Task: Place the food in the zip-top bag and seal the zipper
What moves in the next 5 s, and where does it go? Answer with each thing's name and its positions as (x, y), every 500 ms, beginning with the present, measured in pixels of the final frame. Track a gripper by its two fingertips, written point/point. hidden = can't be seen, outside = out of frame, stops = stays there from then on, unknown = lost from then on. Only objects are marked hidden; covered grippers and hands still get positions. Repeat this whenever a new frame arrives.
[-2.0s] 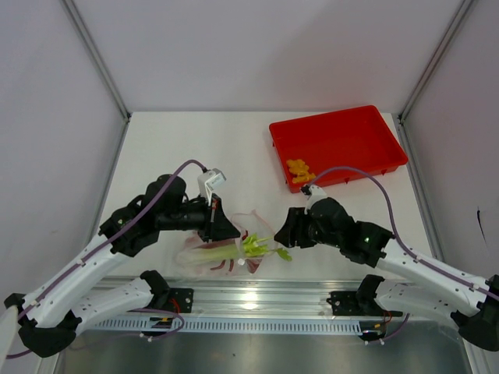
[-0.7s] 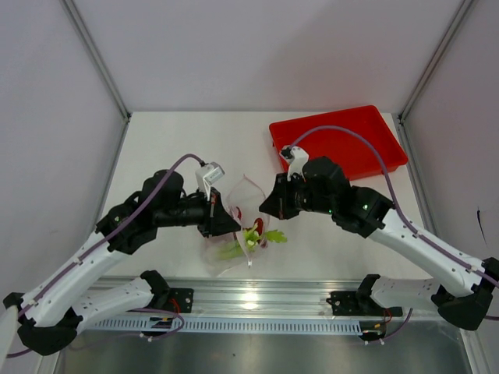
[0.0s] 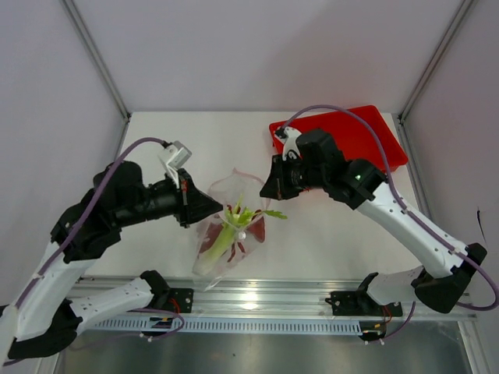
clear zip-top bag: (231, 226) (230, 239) (232, 238) (234, 237) (235, 236) (236, 237) (239, 235) (241, 235) (238, 243) (238, 247) (240, 251)
green celery stalk: (228, 233) (230, 249) (232, 246) (232, 245) (232, 244) (234, 246) (237, 244) (237, 244) (230, 250) (232, 255) (238, 260)
red toy lobster: (232, 234) (228, 245) (232, 244) (234, 242) (236, 241) (237, 244) (240, 241) (244, 240) (241, 245) (233, 246) (224, 246)
robot's left gripper: (224, 205)/(224, 205) (238, 223)/(238, 223) (241, 221)/(241, 221) (240, 220)/(240, 220) (239, 221)/(239, 221) (239, 222)/(239, 222) (239, 222)/(239, 222) (240, 224)/(240, 224) (240, 223)/(240, 223) (237, 222)/(237, 222) (245, 224)/(247, 226)
robot's right gripper: (261, 194)/(261, 194) (263, 223)/(275, 221) (275, 235)/(287, 231) (274, 245)/(276, 244) (273, 236)/(275, 235) (273, 238)/(284, 232) (275, 239)/(275, 239) (265, 222)/(265, 222) (242, 239)/(242, 239) (247, 220)/(262, 214) (264, 220)/(284, 215)

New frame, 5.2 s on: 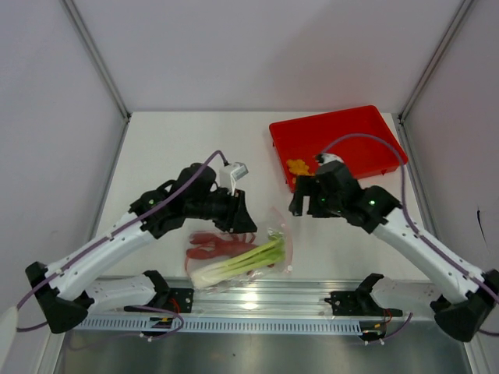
clear zip-top bag: (240, 252) (240, 253) (240, 253) (240, 253) (238, 254) (237, 253) (238, 245) (230, 247) stops
robot's left gripper: (251, 226)/(256, 229) (280, 207)/(295, 214) (272, 218)/(290, 229) (275, 215)/(294, 226) (269, 218)/(281, 226) (261, 225)/(261, 225) (249, 216)/(249, 216) (240, 213)/(240, 213) (248, 214)/(248, 214) stops
robot's right gripper: (291, 208)/(316, 208) (314, 214)/(338, 223) (327, 214)/(351, 227) (327, 214)/(352, 227) (326, 215)/(351, 227) (319, 210)/(342, 222) (306, 160)/(328, 169) (298, 142)/(318, 145) (295, 154)/(312, 157) (295, 166)/(303, 168) (297, 168)/(297, 168)

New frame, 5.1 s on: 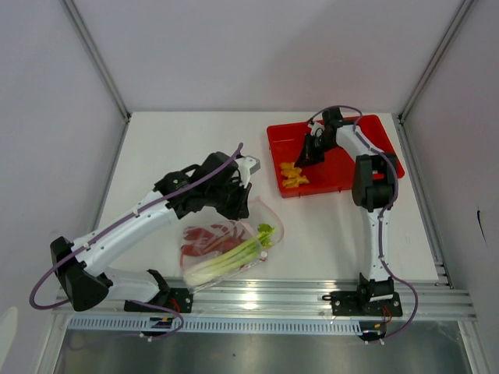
clear zip-top bag: (230, 245) (232, 245) (233, 245) (233, 245) (232, 245) (233, 245) (241, 239) (252, 233) (250, 226) (249, 229) (246, 234)
green celery stalk: (232, 257) (233, 257) (234, 258) (234, 258) (234, 257) (235, 256) (243, 252) (253, 246) (252, 241) (249, 246) (244, 251)
red toy lobster: (214, 241) (216, 241) (218, 241) (218, 241) (218, 241) (219, 240) (226, 237) (238, 233) (241, 224) (238, 227) (236, 231)
yellow ginger piece: (293, 175) (297, 169) (296, 168) (296, 165) (300, 158) (302, 154) (311, 144) (296, 168) hidden hidden (273, 215)
robot's left gripper: (247, 215)/(247, 215) (249, 215)/(249, 215) (250, 215)/(250, 215) (250, 215)/(250, 215) (250, 214)/(250, 214) (250, 214)/(250, 214) (255, 204)/(255, 204) (263, 194)/(263, 194) (265, 187)/(265, 187) (262, 196)/(262, 196) (263, 201)/(263, 201)
robot's right gripper: (298, 167)/(298, 167) (315, 137)/(316, 137) (288, 171)/(307, 167) (294, 174)/(314, 165) (301, 167)/(316, 162) (305, 165)/(314, 163) (318, 148)/(329, 147) (310, 183)/(323, 178) (305, 217)/(316, 208) (299, 209)/(308, 200) (282, 233)/(289, 221)

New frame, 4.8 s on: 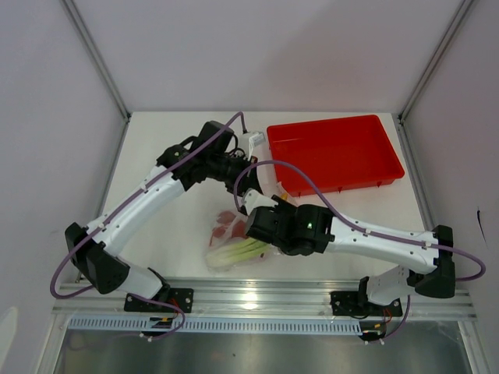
clear zip-top bag: (249, 231) (239, 240) (241, 242) (249, 238) (252, 237) (257, 230) (263, 221) (267, 215) (267, 215) (267, 214) (263, 213)
green celery stalk: (246, 249) (238, 256) (241, 257) (247, 254) (252, 254) (258, 246) (266, 236) (270, 229) stops
red toy lobster: (237, 228) (233, 237) (235, 239) (242, 238) (248, 237) (251, 230) (253, 221) (255, 214) stops
yellow ginger piece: (279, 207) (258, 234) (243, 234) (251, 231) (253, 230) (254, 226) (255, 220) (256, 217) stops
robot's left gripper: (263, 198)/(263, 198) (260, 209)/(260, 209) (259, 214)/(259, 214) (259, 212)/(259, 212) (258, 213)/(258, 213) (260, 210)/(260, 210) (279, 185)/(279, 185) (291, 179)/(291, 179) stops
robot's right gripper: (287, 223)/(295, 211) (274, 235)/(281, 222) (267, 235)/(290, 210) (283, 220)/(304, 210) (279, 226)/(283, 224) (254, 192)/(274, 186) (298, 196)/(326, 197) (286, 234)/(308, 234) (292, 218)/(303, 219) (294, 219)/(300, 219) (297, 216)/(298, 216)

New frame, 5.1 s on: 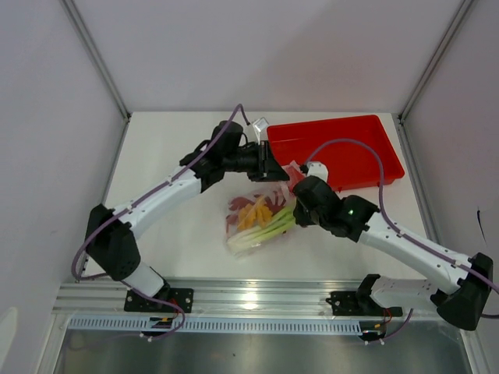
clear zip-top bag: (263, 213) (273, 185) (247, 205) (248, 229) (253, 232) (253, 231) (240, 204) (243, 211) (243, 229) (239, 238) (234, 235)
green celery stalk: (268, 228) (277, 192) (248, 212) (246, 237) (251, 240) (252, 240) (252, 209) (254, 218) (249, 237) (243, 248) (237, 245)
red toy lobster: (257, 211) (277, 190) (254, 206) (254, 220) (261, 223) (261, 222) (235, 206) (244, 213) (247, 224) (249, 233) (247, 233)
yellow ginger piece: (254, 213) (271, 206) (241, 228) (237, 255) (238, 256) (238, 256) (224, 226) (238, 225) (246, 241) (243, 242) hidden
robot's left gripper: (286, 178)/(289, 178) (230, 151)/(249, 155) (202, 155)/(223, 173) (207, 161)/(226, 172) (228, 179)/(244, 186) (237, 191)/(239, 192) (211, 173)/(211, 173) (201, 195)/(201, 195) (188, 195)/(205, 206) (239, 191)/(247, 221) (261, 195)/(264, 230)
robot's right gripper: (296, 212)/(297, 212) (281, 175)/(281, 174) (257, 186)/(257, 185) (274, 224)/(274, 223) (273, 226)/(274, 226) (275, 227)/(276, 226) (288, 202)/(288, 202) (285, 213)/(286, 212) (286, 230)/(286, 230) (278, 230)/(278, 230) (276, 233)/(277, 233)

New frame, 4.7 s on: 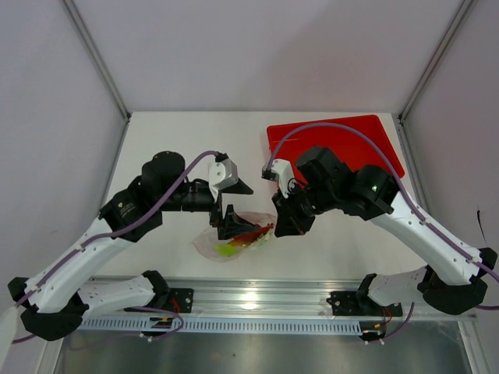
red toy lobster: (248, 235) (245, 232) (244, 232) (242, 232) (239, 231) (236, 232) hidden hidden (229, 248) (232, 247) (234, 247)
yellow ginger piece: (239, 242) hidden hidden hidden hidden (232, 242) hidden hidden (233, 266) stops
robot's left gripper: (254, 194)/(259, 227) (267, 202)/(268, 237) (267, 211)/(269, 244) (267, 212)/(269, 244) (262, 211)/(266, 243) (265, 206)/(272, 239) (261, 216)/(265, 239) (256, 230)/(256, 230) (258, 227)/(258, 227) (260, 227)/(260, 227) (263, 227)/(263, 227)
robot's right gripper: (277, 232)/(277, 232) (277, 232)/(277, 231) (277, 232)/(277, 231) (275, 230)/(275, 229) (272, 229)/(272, 229) (269, 231)/(269, 230) (268, 231)/(268, 231) (267, 229)/(267, 229) (269, 225)/(287, 209) (285, 227)/(304, 212) (277, 223)/(286, 212)

